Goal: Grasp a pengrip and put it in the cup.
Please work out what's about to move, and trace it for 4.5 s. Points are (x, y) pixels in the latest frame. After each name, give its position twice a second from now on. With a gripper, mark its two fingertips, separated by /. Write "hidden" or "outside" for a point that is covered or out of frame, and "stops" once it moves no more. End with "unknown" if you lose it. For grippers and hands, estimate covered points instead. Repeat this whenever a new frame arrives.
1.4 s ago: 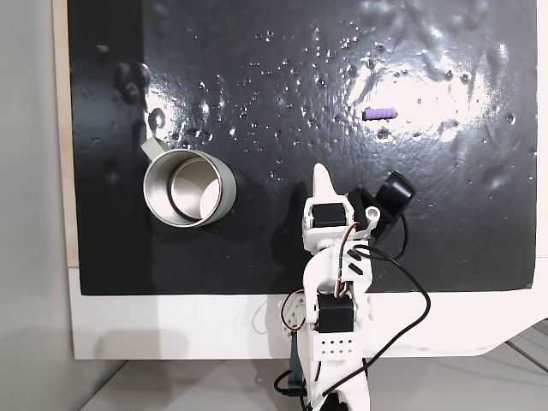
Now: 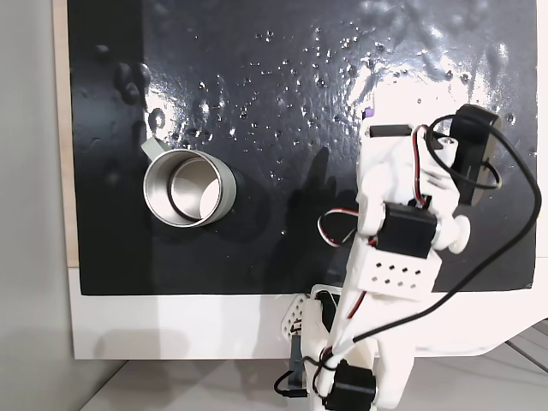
gripper: (380, 128)/(382, 96) (395, 106)/(391, 74) (394, 102)/(388, 73) (390, 112)/(383, 84) (387, 121)/(385, 110) (388, 118)/(388, 117) (407, 104)/(407, 103) (375, 106)/(375, 105) (247, 132)/(247, 131) (176, 181)/(175, 180)

